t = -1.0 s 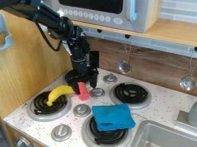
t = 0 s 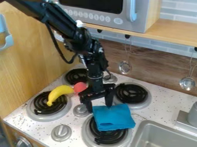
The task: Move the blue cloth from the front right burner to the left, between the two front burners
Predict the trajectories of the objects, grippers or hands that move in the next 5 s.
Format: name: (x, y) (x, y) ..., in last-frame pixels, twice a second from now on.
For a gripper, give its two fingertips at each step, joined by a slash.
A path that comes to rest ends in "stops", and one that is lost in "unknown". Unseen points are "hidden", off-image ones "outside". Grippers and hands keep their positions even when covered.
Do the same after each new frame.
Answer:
blue cloth: (113, 117) (113, 117) (114, 116) (113, 110) (110, 102) (110, 93) (108, 99) (99, 105) (89, 110) (84, 114) (82, 117)
black robot gripper: (90, 112)/(109, 107) (92, 120)/(110, 115) (92, 123)/(110, 118) (94, 115)/(110, 111) (94, 105)/(110, 101) (93, 97)/(108, 93) (90, 103)/(105, 99) (78, 112)/(95, 109) (66, 120)/(84, 118) (58, 125)/(78, 123) (53, 128)/(75, 126)

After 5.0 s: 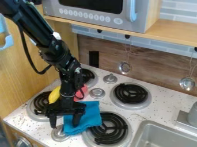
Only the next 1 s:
black robot gripper: (53, 128)/(75, 126) (61, 105)/(82, 101) (69, 82)/(89, 75)

